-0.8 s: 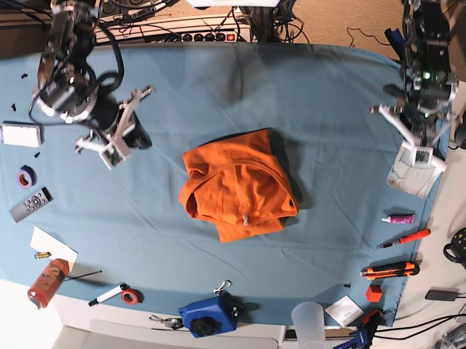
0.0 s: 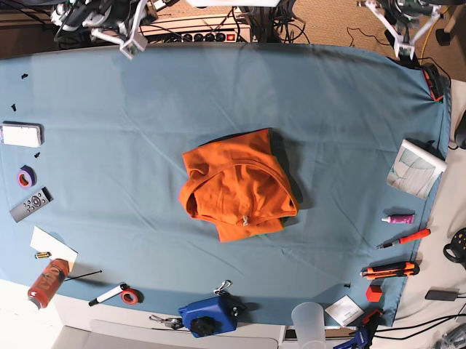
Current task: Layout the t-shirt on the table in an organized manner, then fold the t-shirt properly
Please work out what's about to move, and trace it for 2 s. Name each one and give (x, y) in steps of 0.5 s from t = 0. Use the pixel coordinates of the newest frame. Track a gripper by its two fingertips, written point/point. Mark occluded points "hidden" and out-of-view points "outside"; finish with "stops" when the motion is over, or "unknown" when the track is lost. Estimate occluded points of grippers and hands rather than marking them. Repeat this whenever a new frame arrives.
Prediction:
robot's left gripper: (397, 27)/(397, 26) outside outside outside outside
robot's right gripper: (154, 12)/(154, 12) outside outside outside (150, 8)/(150, 8)

